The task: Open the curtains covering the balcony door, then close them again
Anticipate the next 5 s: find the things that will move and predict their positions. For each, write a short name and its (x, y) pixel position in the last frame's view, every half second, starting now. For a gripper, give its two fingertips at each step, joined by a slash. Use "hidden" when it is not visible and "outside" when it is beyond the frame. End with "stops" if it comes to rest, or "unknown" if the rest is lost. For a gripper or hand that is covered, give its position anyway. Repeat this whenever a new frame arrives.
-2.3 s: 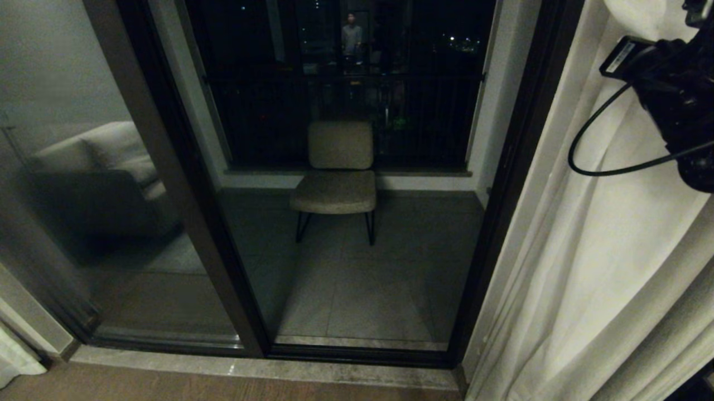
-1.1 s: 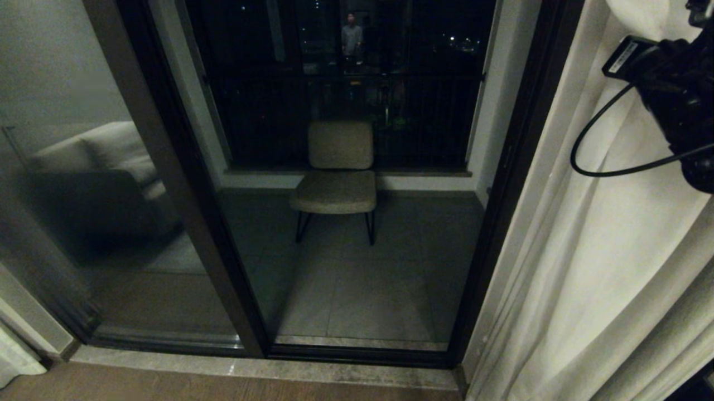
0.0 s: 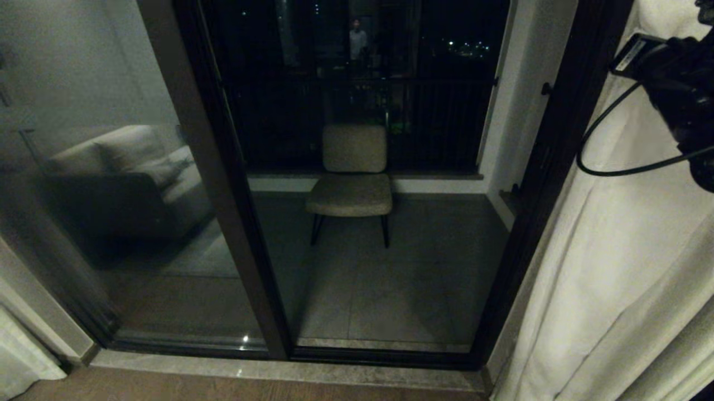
white sheer curtain: (614, 215) (615, 219) (616, 222) (614, 225) (610, 227) (612, 225) (612, 222) (608, 220) (603, 218) (598, 217) (596, 216)
white sheer curtain: (22, 350) (27, 340) (33, 329) (38, 317) (44, 302) (50, 286) (57, 267) (64, 252) (71, 238) (79, 225) (89, 215)
robot's right gripper: (640, 28)/(642, 28) (640, 27)/(642, 27) (633, 29)/(635, 29) (621, 25)/(622, 26) (609, 32)/(611, 32) (598, 34)/(600, 34) (584, 35)/(586, 36) (569, 41)/(570, 41) (565, 40)/(566, 40) stops

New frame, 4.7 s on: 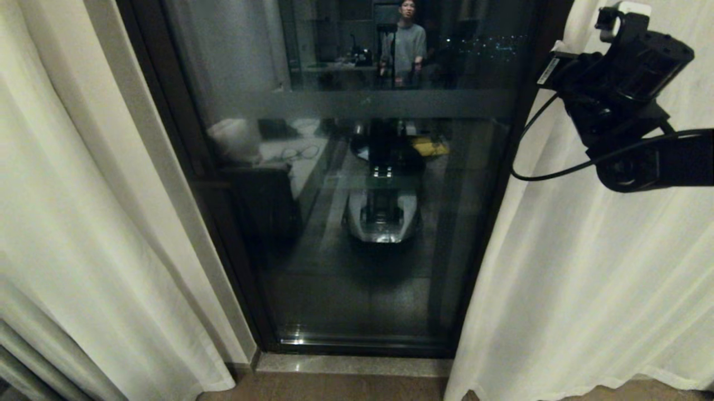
white sheer curtain: (597, 216) (594, 216) (592, 213) (587, 207) (578, 199) (567, 195) (574, 203) (595, 213) (610, 213) (619, 214) (617, 213)
robot's right gripper: (561, 42)/(562, 42) (561, 42)/(563, 43) (562, 40)/(564, 40) (540, 34)/(542, 34) (498, 33)/(500, 33) (469, 47)/(470, 47) (514, 46)/(516, 46) (576, 51)/(578, 51) (609, 50)/(611, 50) (600, 58)/(640, 59) (630, 49)/(698, 50)

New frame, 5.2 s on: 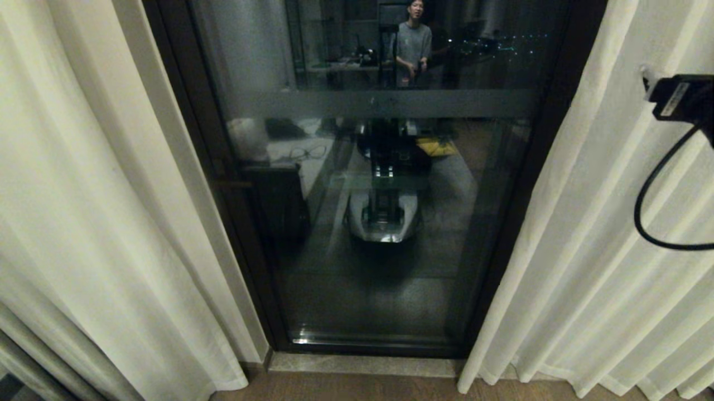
white sheer curtain: (615, 213) (607, 206) (607, 206) (610, 209) (613, 211) (614, 211) (613, 210) (611, 210) (616, 218) (628, 235) (639, 251)
white sheer curtain: (93, 212) (93, 212) (93, 212) (93, 212) (93, 212) (93, 212) (93, 212) (93, 212) (103, 207) (124, 199) (143, 192)
robot's right gripper: (651, 59)/outside outside outside outside outside outside stops

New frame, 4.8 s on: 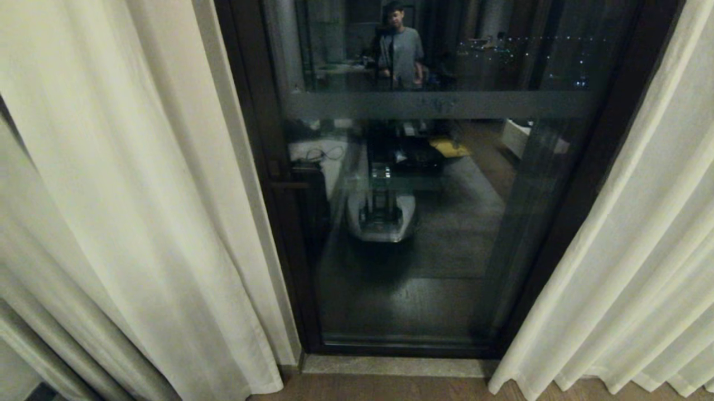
robot's left gripper: outside outside outside outside outside outside (7, 151)/(65, 140) (30, 122)/(98, 108) (69, 124)/(131, 111) (111, 119)/(165, 110) (128, 116)/(178, 107)

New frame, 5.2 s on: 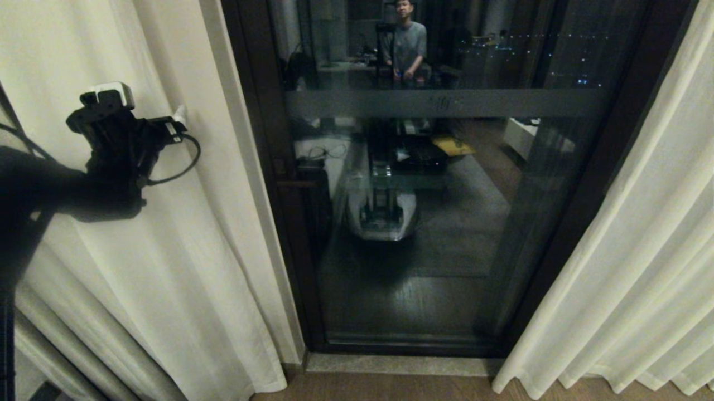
white sheer curtain: (143, 192) (143, 192) (143, 192) (140, 192) (137, 190) (138, 188) (145, 187) (154, 188) stops
robot's left gripper: (132, 117)/(181, 107) (135, 117)/(182, 108) (135, 121)/(179, 112) (152, 120)/(164, 117) (152, 114)/(153, 114) (152, 104)/(154, 104) (166, 91)/(168, 91) (178, 84)/(179, 84) (195, 83)/(196, 83) (204, 90)/(205, 90) (211, 97)/(212, 97)

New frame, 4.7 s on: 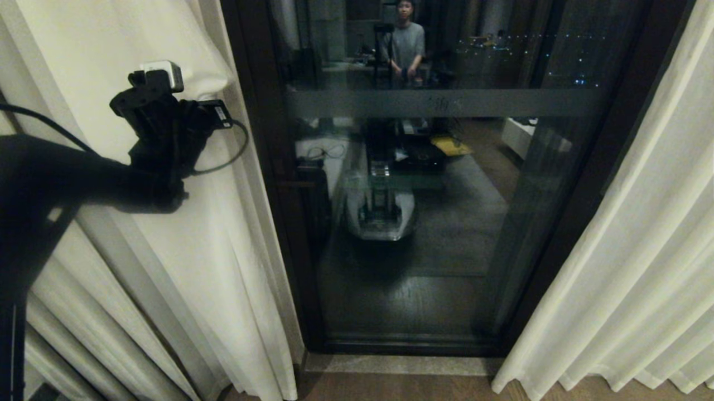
white sheer curtain: (638, 248) (630, 233) (617, 216) (598, 203) (580, 197) (564, 195) (544, 193) (524, 193) (503, 192) (483, 191) (462, 189)
white sheer curtain: (165, 189) (151, 192) (144, 193) (142, 196) (141, 199) (140, 201) (139, 203) stops
robot's left gripper: (207, 92)/(208, 92) (210, 99)/(212, 98) (213, 97)/(215, 97) (217, 98)/(219, 98) (218, 98)/(220, 98) (222, 98)/(224, 98) (222, 99)/(224, 99) (223, 100)/(224, 99) (223, 100)/(225, 100) (224, 100)/(226, 100) (229, 98)/(231, 98)

